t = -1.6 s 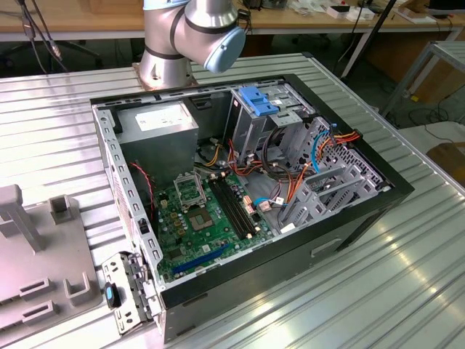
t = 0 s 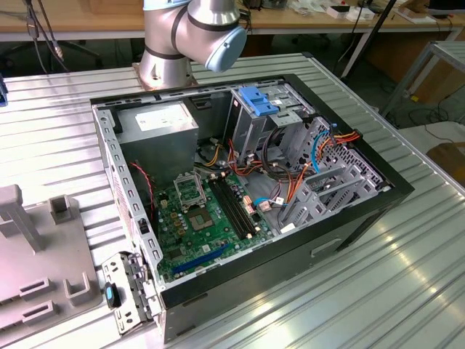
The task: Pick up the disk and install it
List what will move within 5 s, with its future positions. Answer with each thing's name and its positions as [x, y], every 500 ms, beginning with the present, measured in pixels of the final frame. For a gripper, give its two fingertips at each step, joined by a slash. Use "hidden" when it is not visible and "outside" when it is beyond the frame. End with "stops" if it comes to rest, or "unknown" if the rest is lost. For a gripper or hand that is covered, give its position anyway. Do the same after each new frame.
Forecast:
hard disk in blue caddy: [1, 91] [3, 82] [5, 73] [7, 65] [9, 56] [12, 51] [15, 48] [18, 46] [21, 44] [24, 42] [28, 40]

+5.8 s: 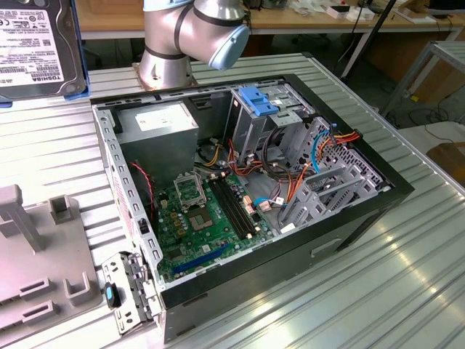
hard disk in blue caddy: [33, 37] [37, 36] [40, 35] [44, 34] [49, 33] [54, 33] [59, 32] [66, 32] [74, 31] [81, 31] [89, 31]

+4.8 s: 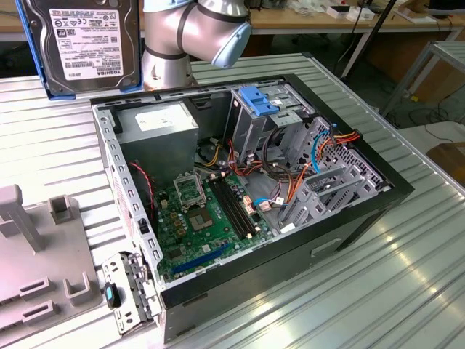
hard disk in blue caddy: [85, 31] [93, 30] [99, 30] [106, 30] [115, 29] [125, 28] [133, 28] [140, 28] [147, 28] [154, 27] [160, 27]

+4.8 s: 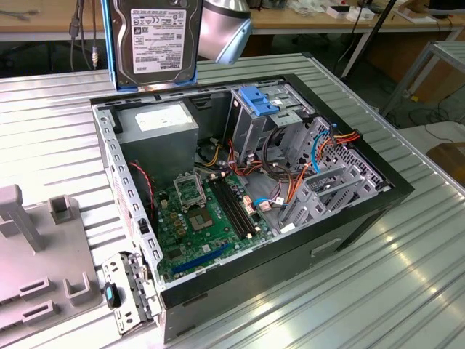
hard disk in blue caddy: [157, 27] [164, 26] [171, 26] [177, 26] [185, 25] [193, 26] [207, 27] [222, 28] stops

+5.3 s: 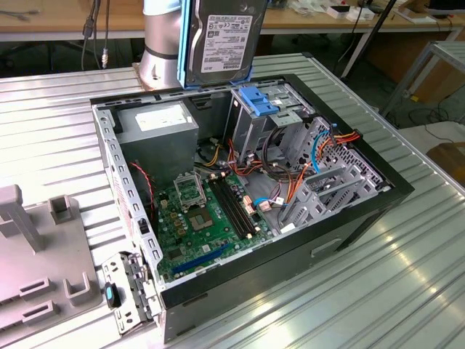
hard disk in blue caddy: [226, 30] [231, 35] [235, 40] [240, 44] [247, 48] [254, 52] [260, 57] [268, 62] [276, 69] [282, 77] [292, 90]
gripper: outside outside/[220, 1] [216, 1]/[227, 11] [223, 5]/[235, 15] [235, 8]/[247, 17] [239, 14]/[251, 24] [244, 20]/[256, 30] [250, 23]/[262, 33] [260, 32]/[273, 43] [269, 44]/[282, 55] [277, 55]/[291, 67]

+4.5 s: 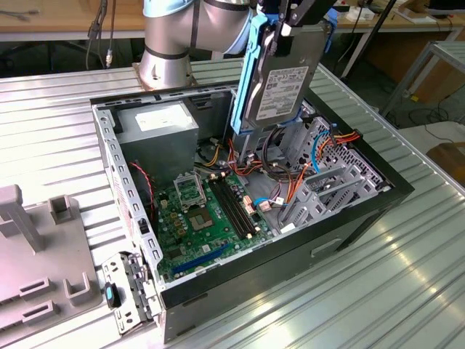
hard disk in blue caddy: [282, 77] [292, 90] [299, 98] [307, 104] [316, 109] [321, 113] [326, 117] [331, 121] [335, 126] [340, 129] [344, 131]
gripper: [269, 44]/[282, 55] [277, 55]/[291, 67] [284, 64]/[298, 77] [291, 68]/[305, 80] [306, 77]/[320, 89] [314, 81]/[328, 93] [317, 88]/[331, 100] [324, 93]/[337, 105] [327, 98]/[341, 111] [333, 103]/[347, 115] [338, 103]/[352, 115]

